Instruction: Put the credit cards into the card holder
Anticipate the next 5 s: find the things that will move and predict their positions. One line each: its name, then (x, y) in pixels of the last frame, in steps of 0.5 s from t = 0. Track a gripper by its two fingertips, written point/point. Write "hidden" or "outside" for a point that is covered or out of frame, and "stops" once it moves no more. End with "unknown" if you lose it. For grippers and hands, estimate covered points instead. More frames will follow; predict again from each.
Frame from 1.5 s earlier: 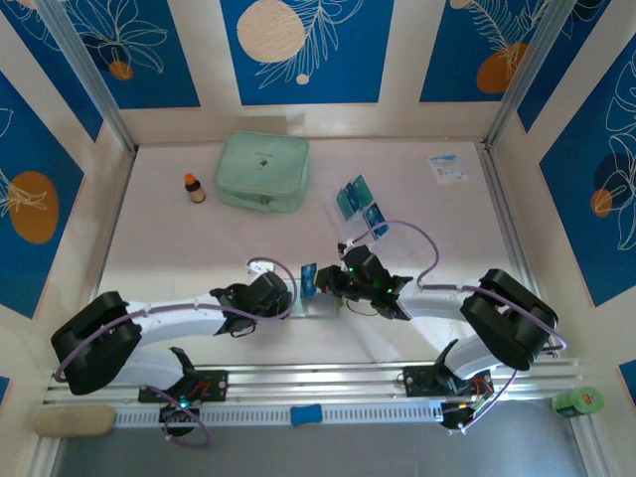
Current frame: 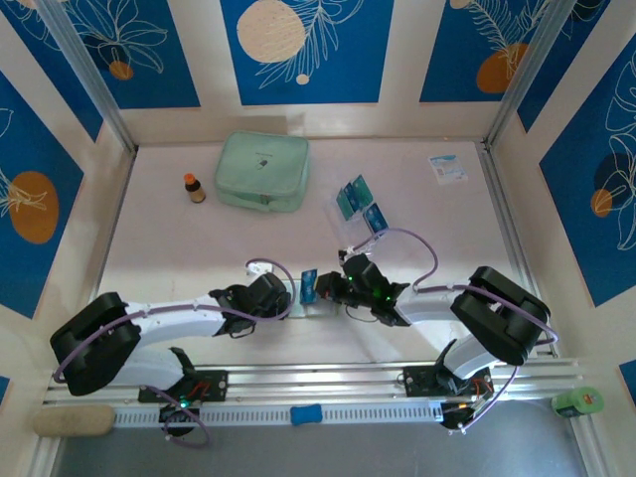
blue credit card: (308, 286) (309, 289) (309, 291) (308, 294) (308, 297) (309, 298) (307, 298) (300, 297) (297, 297) (297, 297) (290, 297)
robot's left gripper: (249, 296)/(281, 298) (249, 296)/(280, 299) (249, 296)/(280, 299) (249, 296)/(280, 299) (249, 296)/(280, 299) (249, 296)/(280, 299) (249, 296)/(281, 299) (249, 296)/(280, 299) (240, 289)/(272, 288) (234, 297)/(266, 296) (234, 298)/(266, 296)
robot's right gripper: (317, 283)/(318, 283) (319, 287)/(319, 287) (318, 288)/(318, 288) (318, 291)/(318, 291) (319, 294)/(319, 294) (320, 296)/(320, 296) (319, 296)/(319, 297) (310, 295)/(310, 296) (312, 293)/(320, 295) (308, 291)/(308, 291) (297, 294)/(297, 294)

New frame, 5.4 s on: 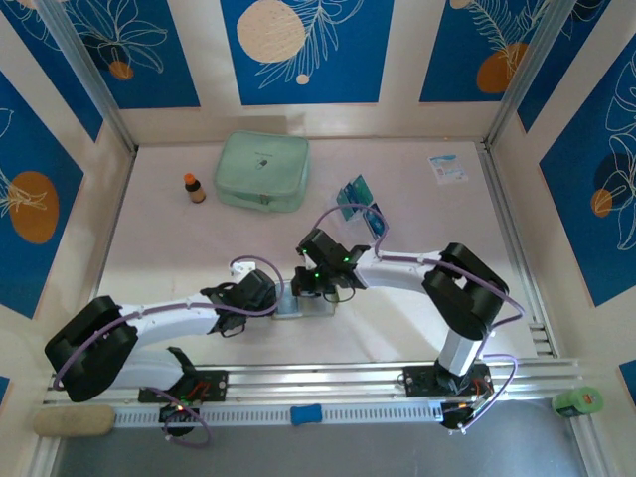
robot's left gripper: (234, 298)/(266, 296) (233, 298)/(265, 297) (233, 298)/(264, 296) (234, 298)/(265, 296) (233, 291)/(266, 289) (234, 287)/(269, 286) (245, 281)/(279, 281) (252, 275)/(285, 275) (252, 271)/(285, 270) (238, 277)/(272, 273) (230, 284)/(265, 279)
robot's right gripper: (296, 291)/(296, 291) (299, 292)/(299, 292) (297, 295)/(298, 295) (297, 295)/(297, 295) (309, 286)/(310, 286) (314, 295)/(315, 295) (321, 296)/(322, 296) (324, 292)/(324, 292) (321, 289)/(321, 289) (309, 286)/(309, 286) (299, 287)/(299, 287)

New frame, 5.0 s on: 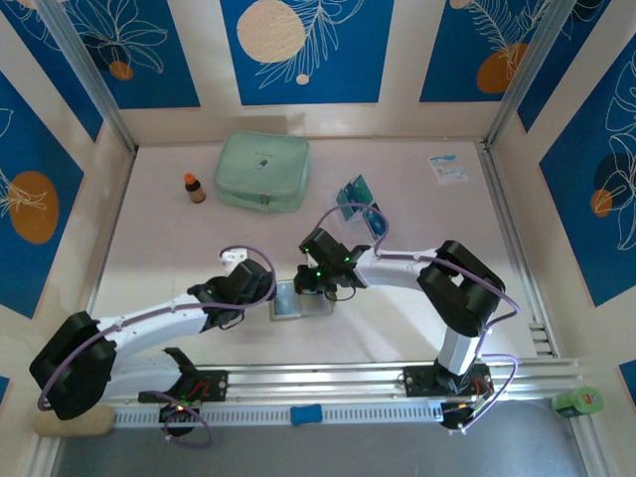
robot's left gripper: (230, 284)/(265, 279) (230, 284)/(265, 279) (230, 284)/(265, 279) (236, 284)/(270, 280) (241, 283)/(276, 280) (248, 281)/(282, 278) (263, 276)/(296, 274) (266, 276)/(297, 275) (271, 276)/(301, 276) stops
robot's right gripper: (299, 287)/(299, 287) (295, 286)/(295, 286) (295, 285)/(295, 285) (313, 285)/(313, 285) (321, 290)/(322, 290) stops

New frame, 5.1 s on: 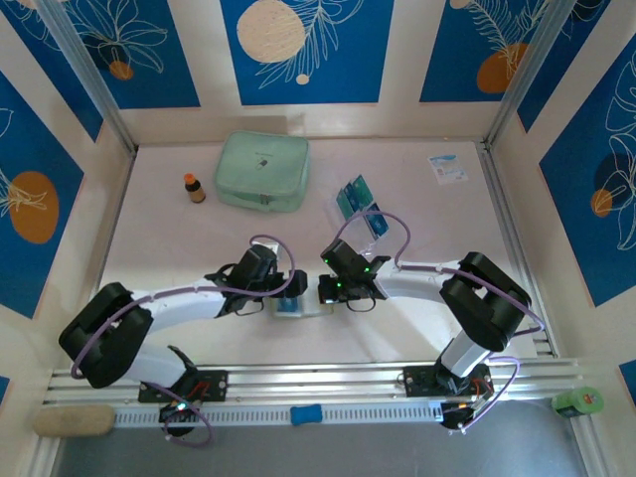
robot's left gripper: (271, 280)/(301, 280) (284, 275)/(311, 272) (288, 273)/(314, 269) (288, 273)/(314, 268) (288, 271)/(314, 267) (308, 274)/(332, 269) (315, 283)/(338, 277) (316, 278)/(340, 273) (287, 251)/(313, 246) (261, 270)/(294, 270) (266, 283)/(298, 287)
robot's right gripper: (325, 294)/(325, 294) (325, 294)/(325, 294) (330, 281)/(331, 281) (334, 284)/(346, 284) (344, 288)/(345, 288) (342, 288)/(343, 288) (352, 277)/(362, 280) (361, 280)/(364, 281) (325, 284)/(326, 284) (318, 297)/(319, 297) (330, 308)/(331, 308)

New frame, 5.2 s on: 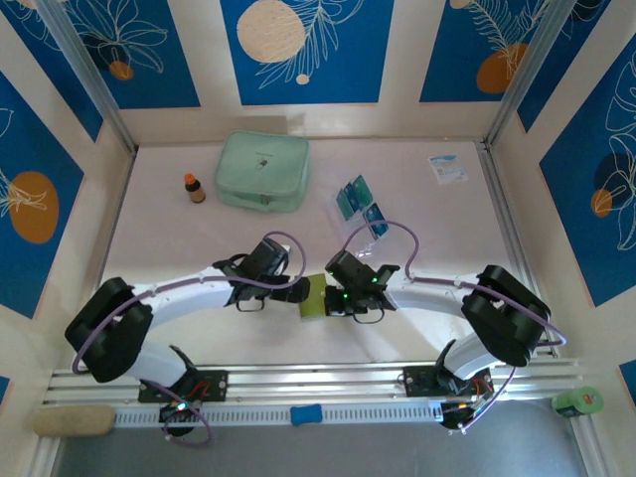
robot's right gripper: (330, 308)/(331, 308) (330, 307)/(330, 307) (343, 287)/(344, 287) (335, 285)/(343, 286) (331, 287)/(338, 287) (335, 286)/(338, 286) (335, 285)/(339, 285) (335, 285)/(339, 285) (336, 284)/(336, 284) (325, 288)/(326, 288) (324, 288)/(324, 289)

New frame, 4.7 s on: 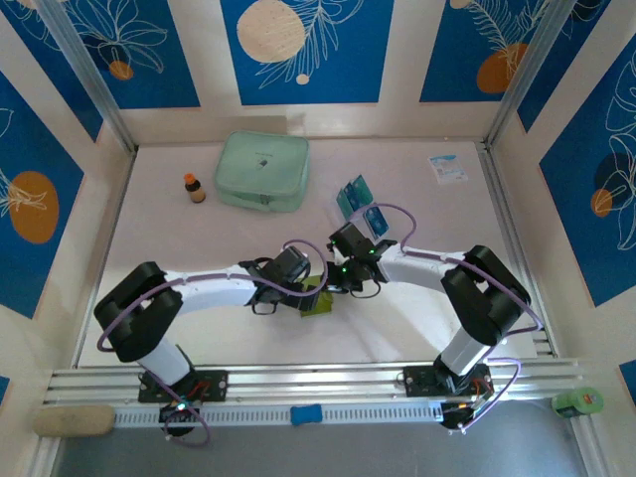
robot's right gripper: (324, 288)/(325, 288) (323, 289)/(324, 289) (324, 290)/(324, 290) (324, 290)/(325, 290) (325, 290)/(325, 290) (323, 291)/(324, 291) (321, 291)/(322, 291) (321, 290)/(322, 290) (321, 303)/(321, 303) (326, 303)/(326, 303) (342, 291)/(342, 291)

